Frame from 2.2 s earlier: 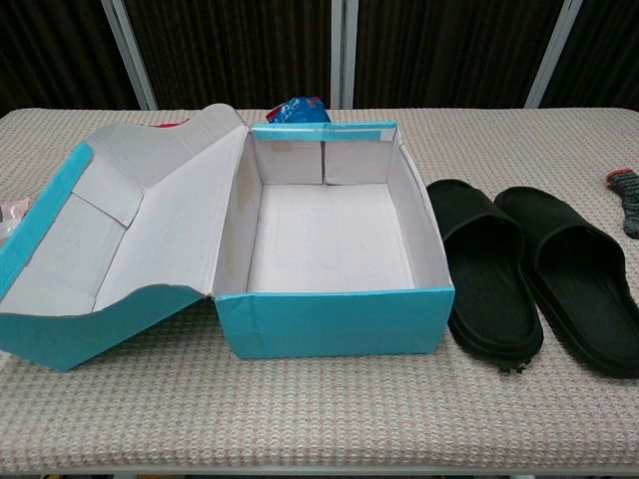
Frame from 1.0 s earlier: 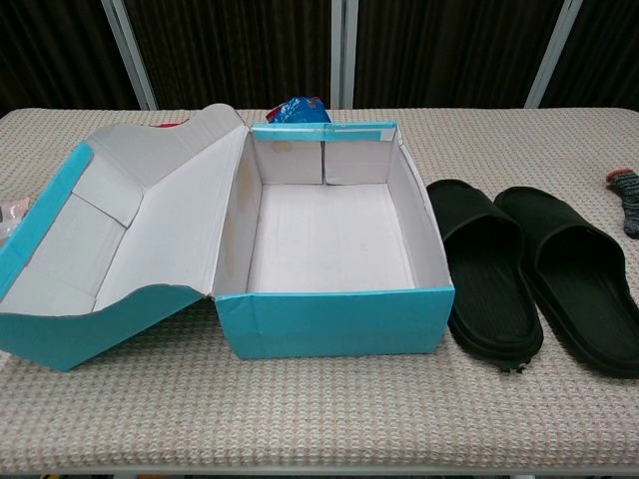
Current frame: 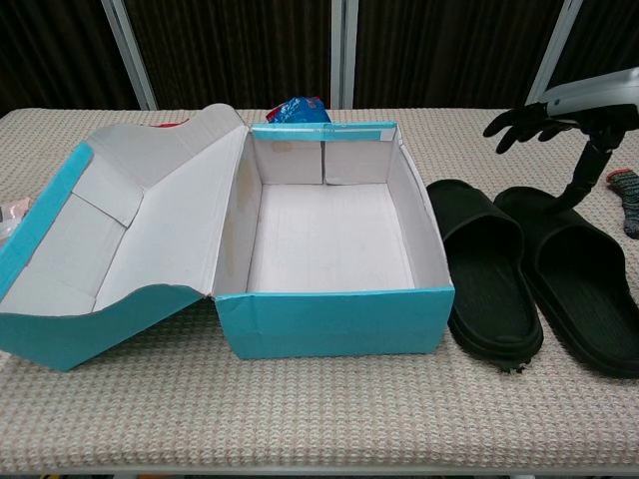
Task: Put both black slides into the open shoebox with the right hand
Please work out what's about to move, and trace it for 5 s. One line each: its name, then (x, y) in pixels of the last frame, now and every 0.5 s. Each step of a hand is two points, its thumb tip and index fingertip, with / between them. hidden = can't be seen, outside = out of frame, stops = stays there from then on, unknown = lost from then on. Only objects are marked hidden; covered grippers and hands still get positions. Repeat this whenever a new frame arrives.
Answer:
black slide with frayed heel: (485, 271) (485, 271) (485, 271) (485, 271) (486, 272) (488, 267) (494, 214) (468, 123) (358, 122) (284, 160) (264, 182)
right robot hand: (547, 211)/(484, 135) (515, 227)/(459, 163) (496, 234)/(442, 170) (486, 236)/(430, 180) (485, 235)/(433, 191) (488, 224)/(443, 183) (506, 172)/(459, 120) (490, 65)/(438, 17) (383, 72)/(346, 20) (318, 115)/(290, 56) (301, 139)/(269, 85)

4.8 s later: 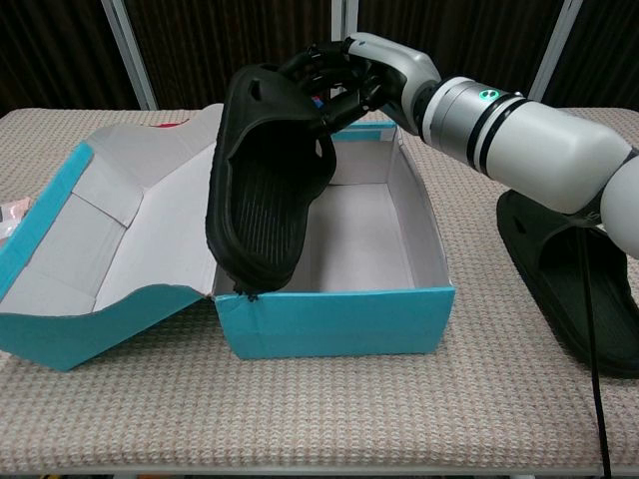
black slide with frayed heel: (267, 176) (258, 196) (262, 195) (266, 215) (279, 236) stops
turquoise shoebox: (238, 239) (235, 243) (233, 239) (232, 242) (237, 249) stops
right robot hand: (305, 131)/(272, 75) (294, 157)/(265, 104) (299, 164)/(274, 111) (302, 188)/(273, 136) (310, 206)/(283, 160) (306, 207)/(287, 126) (341, 144)/(309, 42) (480, 104)/(432, 11) (616, 163)/(556, 80) (629, 223)/(561, 155) (602, 245)/(528, 182)

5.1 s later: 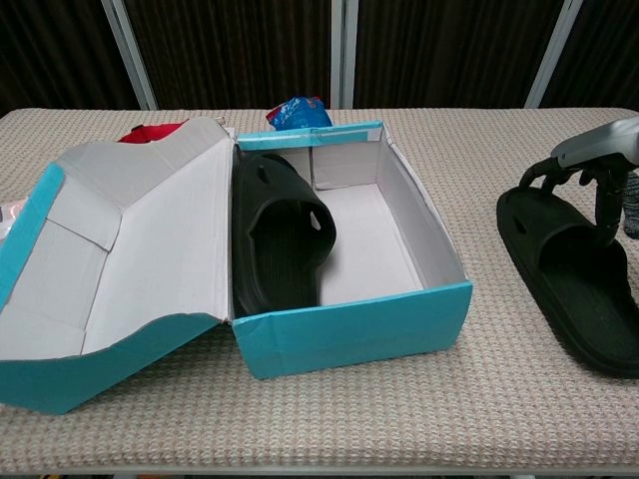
black slide: (575, 281) (575, 281) (578, 281) (565, 241) (530, 135) (449, 105) (403, 161) (387, 182) (381, 189) (376, 197) (374, 210)
right robot hand: (597, 249)/(521, 188) (583, 249)/(519, 190) (577, 236)/(527, 188) (573, 200)/(525, 143) (559, 80)/(512, 24) (483, 56)/(439, 0) (437, 115)/(390, 56) (416, 147)/(367, 88) (407, 159)/(358, 102) (404, 168)/(356, 109) (403, 180)/(355, 120)

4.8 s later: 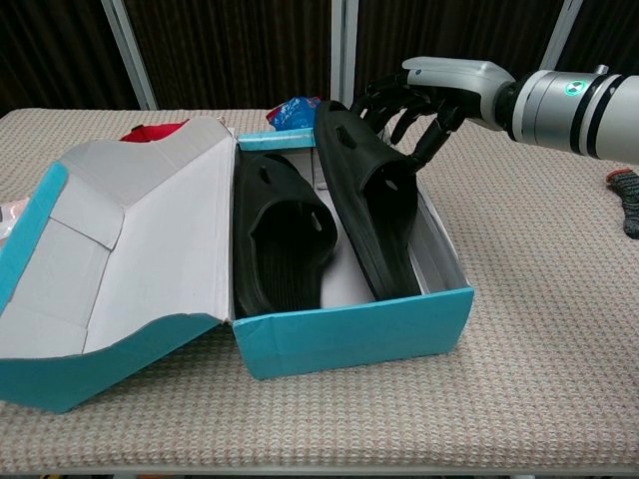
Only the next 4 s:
black slide with frayed heel: (282, 242) (287, 246) (288, 247) (288, 247) (288, 247) (295, 247) stops
black slide: (370, 204) (380, 220) (378, 227) (378, 227) (378, 227) (389, 240) stops
turquoise shoebox: (239, 256) (244, 260) (246, 261) (246, 261) (246, 261) (254, 259) stops
right robot hand: (398, 175)/(351, 113) (410, 189)/(361, 131) (416, 204)/(363, 118) (399, 139)/(349, 36) (350, 146)/(308, 64) (354, 199)/(314, 132) (369, 158)/(322, 74) (466, 122)/(418, 13) (598, 128)/(559, 0)

